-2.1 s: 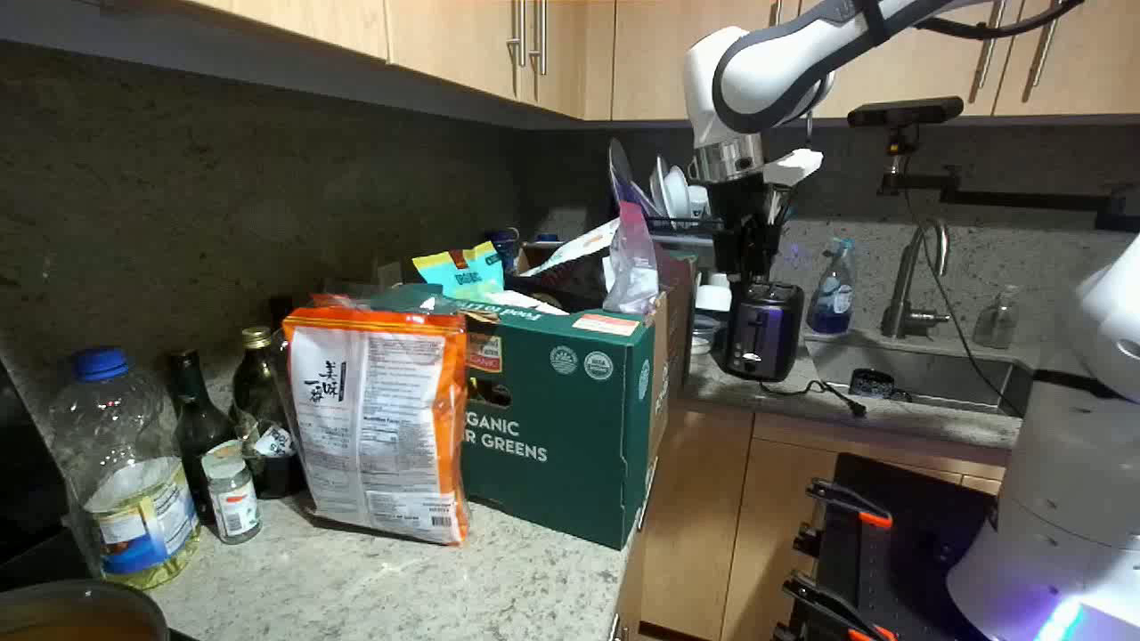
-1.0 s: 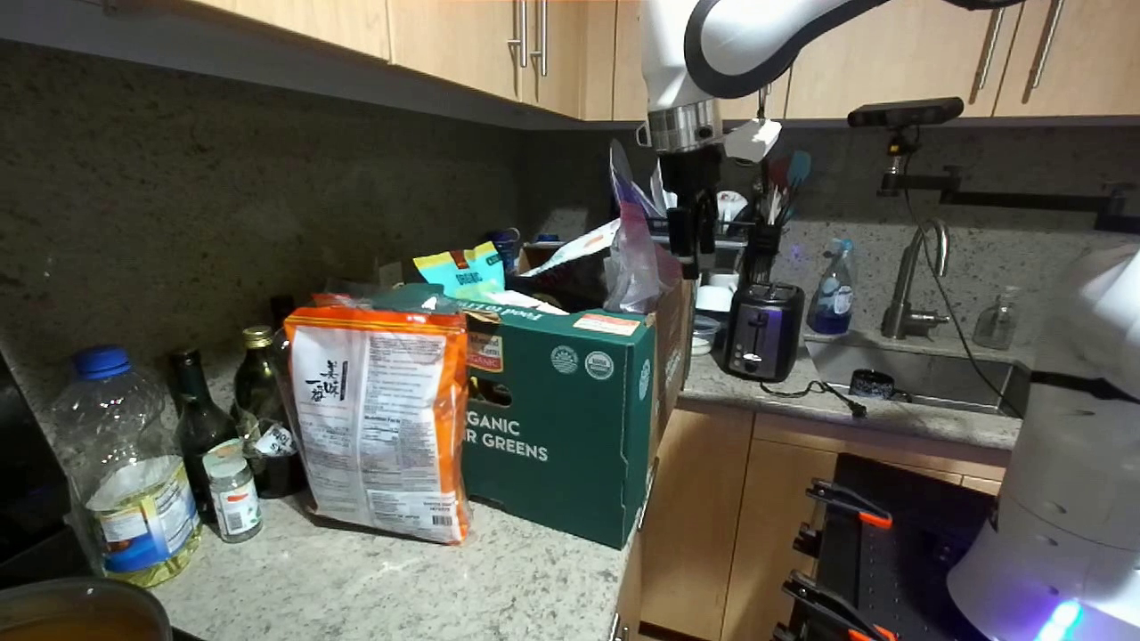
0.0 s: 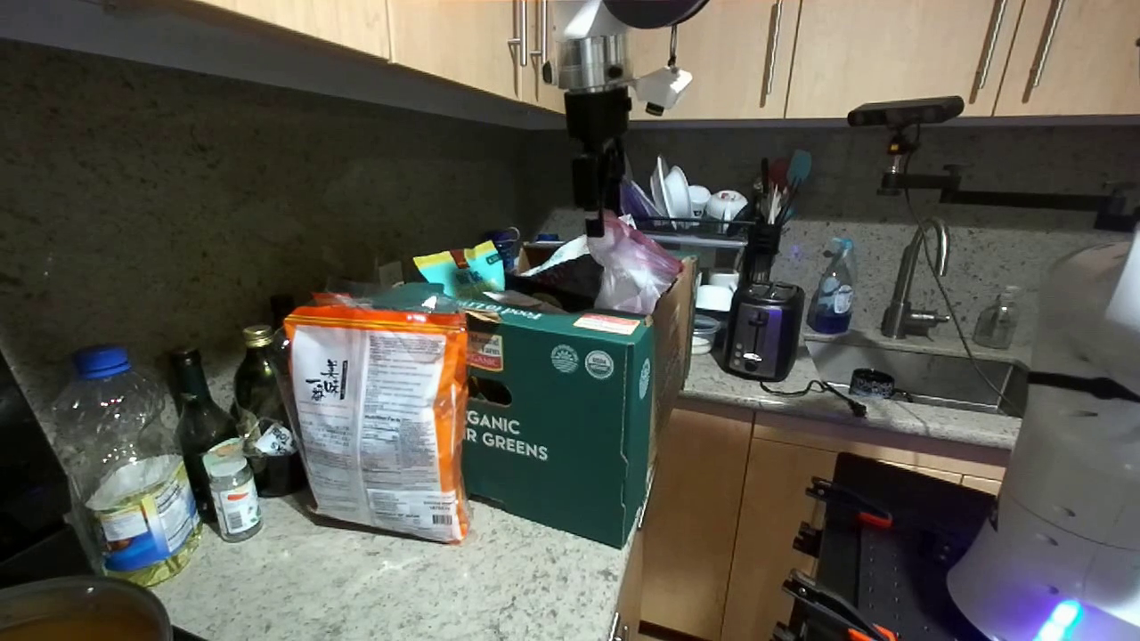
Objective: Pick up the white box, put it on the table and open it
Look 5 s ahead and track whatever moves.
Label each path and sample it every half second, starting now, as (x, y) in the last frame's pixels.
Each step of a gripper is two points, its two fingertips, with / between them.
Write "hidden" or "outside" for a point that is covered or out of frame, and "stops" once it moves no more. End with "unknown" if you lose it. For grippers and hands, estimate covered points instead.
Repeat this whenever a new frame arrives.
white RXBAR box: (566, 351) (566, 351) (566, 351) (566, 351) (566, 351) (566, 351) (566, 351) (567, 345) (568, 336) (570, 322) (568, 303)
gripper: (611, 213)/(595, 235) (574, 207)/(560, 231) (532, 235)/(515, 260) (496, 258)/(463, 281) (511, 255)/(467, 275) (538, 277)/(495, 300) (547, 288)/(506, 314) (546, 288)/(520, 305) (547, 286)/(538, 293) (550, 274)/(546, 276) (554, 247)/(550, 250)

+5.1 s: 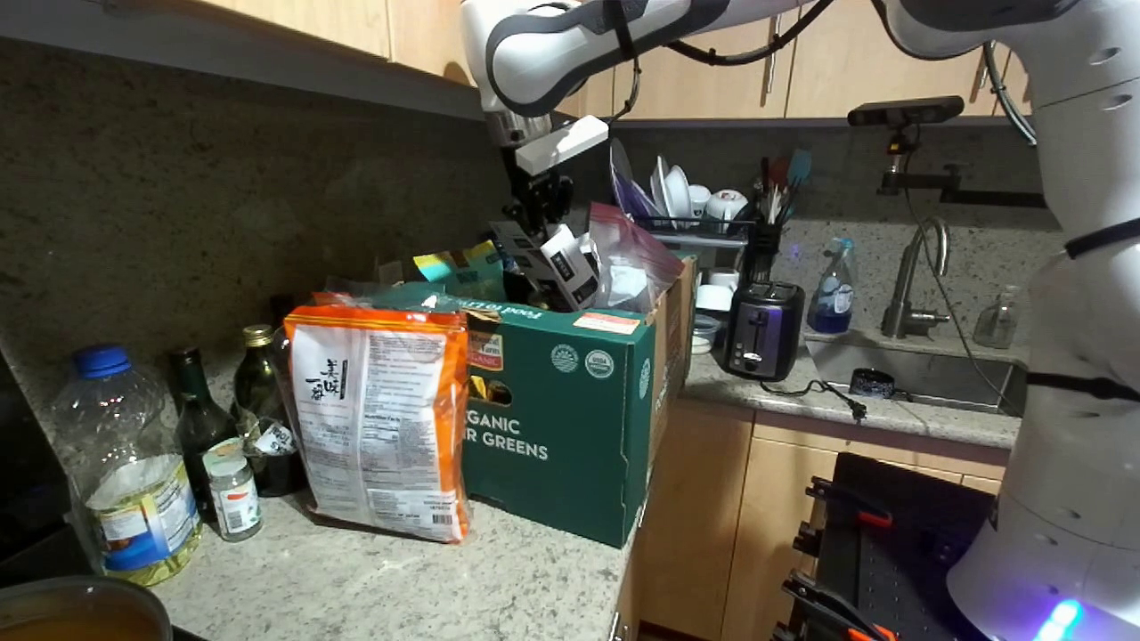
white RXBAR box: (568, 301) (565, 284) (556, 261) (556, 251) (556, 253) (549, 257) (528, 233) (515, 203) (508, 187) (499, 176) (489, 170)
gripper: (555, 244)/(551, 247) (553, 223)/(549, 225) (547, 201)/(543, 203) (549, 189)/(545, 190) (548, 199)/(544, 201) (543, 205)/(540, 207) (525, 183)/(521, 185) (516, 141)/(512, 142) (510, 111)/(507, 112) (496, 86)/(493, 88) (480, 79)/(478, 80)

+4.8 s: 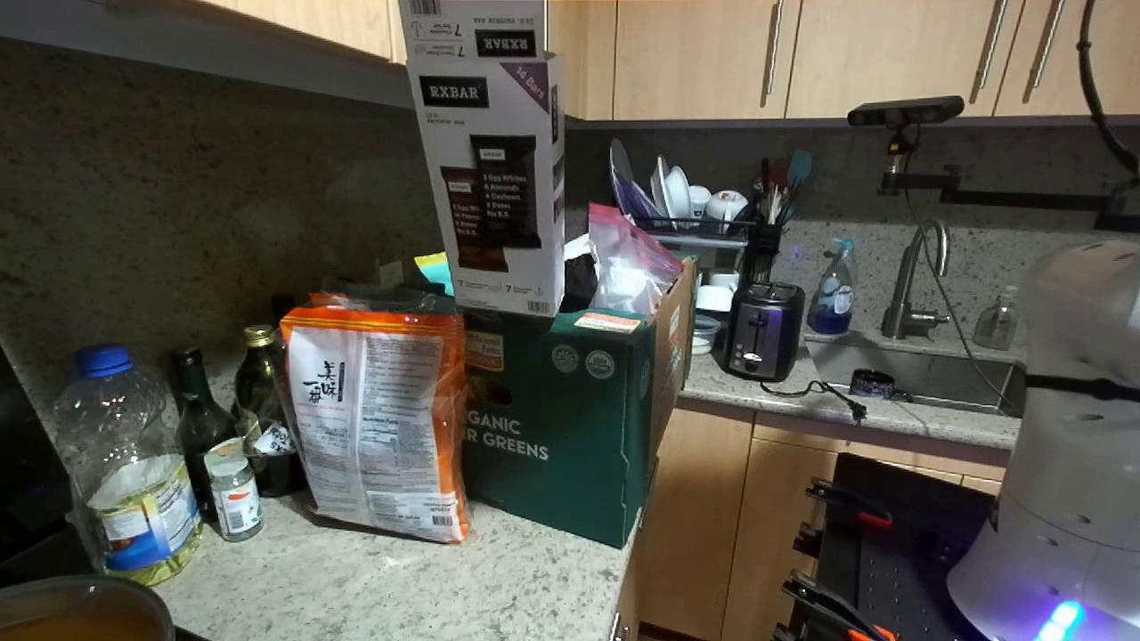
white RXBAR box: (493, 169) (481, 172) (477, 169) (486, 166) (501, 165) (501, 198) (485, 278) (478, 349) (480, 403) (481, 456) (477, 485)
orange and white food bag: (379, 422) (362, 429) (355, 432) (361, 430) (373, 425) stops
gripper: (488, 83)/(486, 85) (471, 76)/(470, 78) (469, 77)/(467, 78) (490, 48)/(488, 49) (496, 27)/(495, 27) (496, 89)/(495, 89) (473, 175)/(471, 175) (481, 266)/(479, 267) (477, 326)/(475, 329) (465, 356)/(463, 360) (461, 376)/(459, 380)

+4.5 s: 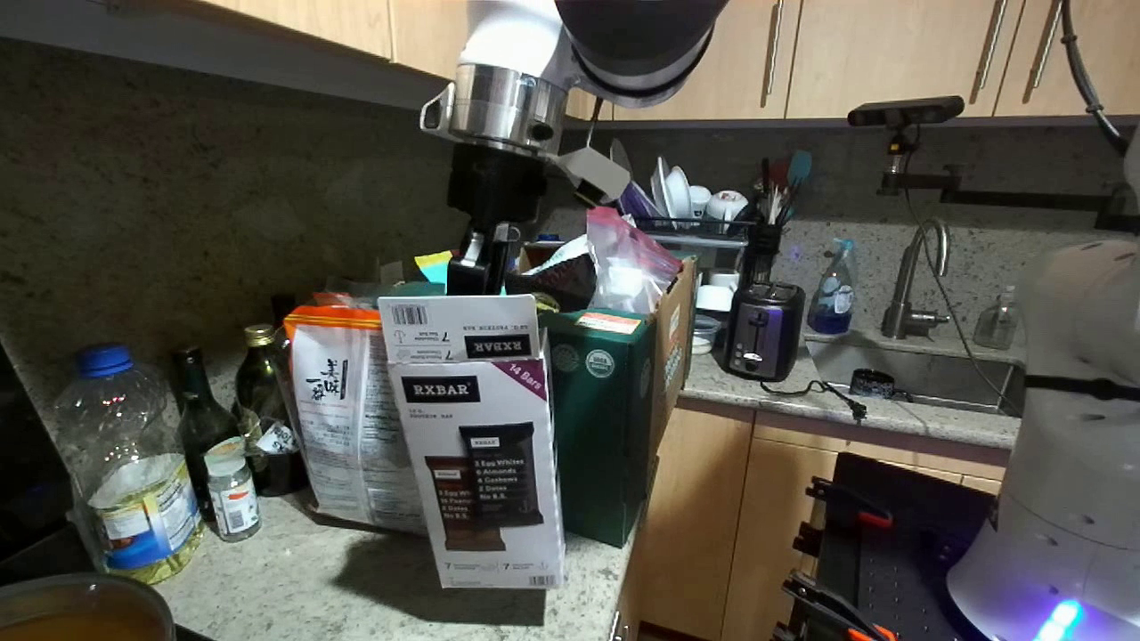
white RXBAR box: (481, 454) (477, 483) (473, 511) (470, 531) stops
gripper: (466, 355)/(464, 358) (461, 376)/(459, 380) (464, 394)/(462, 398) (448, 429)/(446, 432) (446, 419)/(437, 433) (456, 375)/(434, 406) (454, 358)/(434, 394) (440, 343)/(425, 371) (440, 331)/(430, 348) (440, 353)/(440, 354) (462, 368)/(462, 369)

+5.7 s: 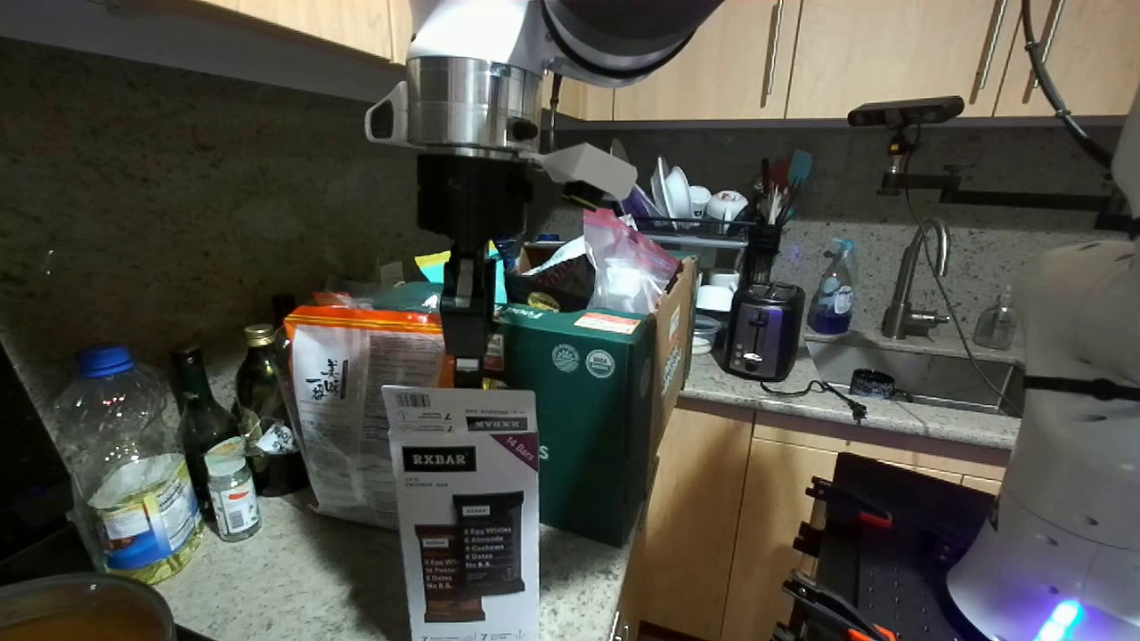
gripper: (465, 393)/(464, 393) (456, 406)/(456, 406) (464, 424)/(464, 425) (468, 446)/(468, 446) (468, 446)/(468, 447) (473, 459)/(472, 460) (469, 480)/(469, 481) (434, 467)/(433, 468) (415, 441)/(415, 442) (397, 434)/(396, 438) (391, 393)/(381, 440)

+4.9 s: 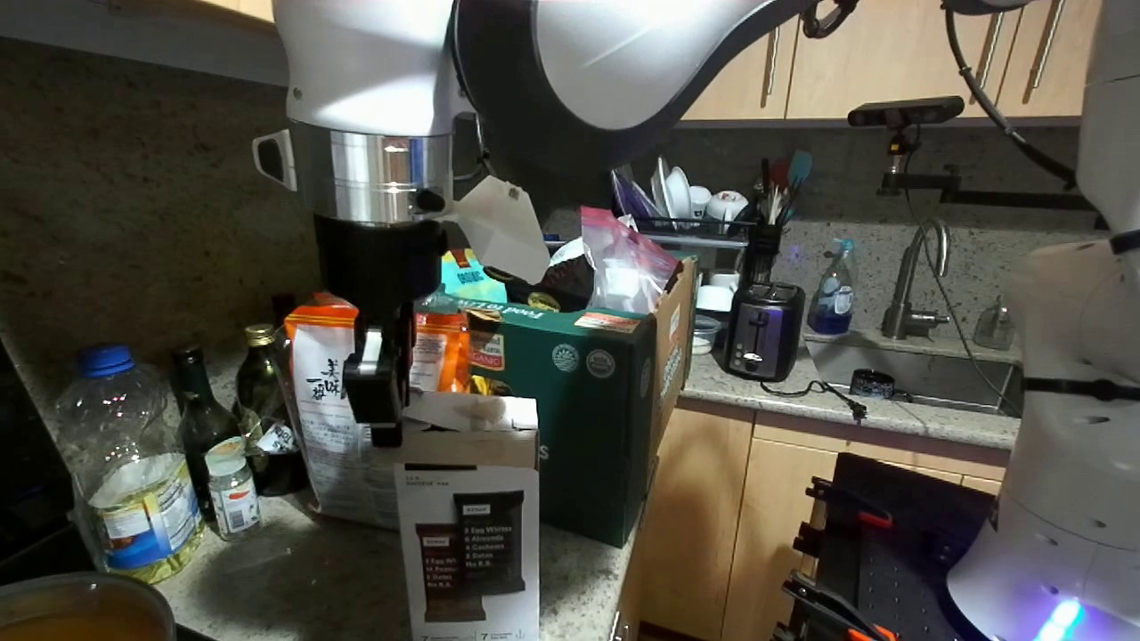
gripper: (392, 405)/(385, 439) (392, 365)/(375, 436) (389, 382)/(376, 430) (385, 383)/(368, 437) (389, 363)/(364, 425) (397, 352)/(372, 412) (404, 349)/(377, 411) (407, 355)/(380, 416) (404, 381)/(398, 395) (413, 388)/(402, 415) (428, 363)/(397, 434)

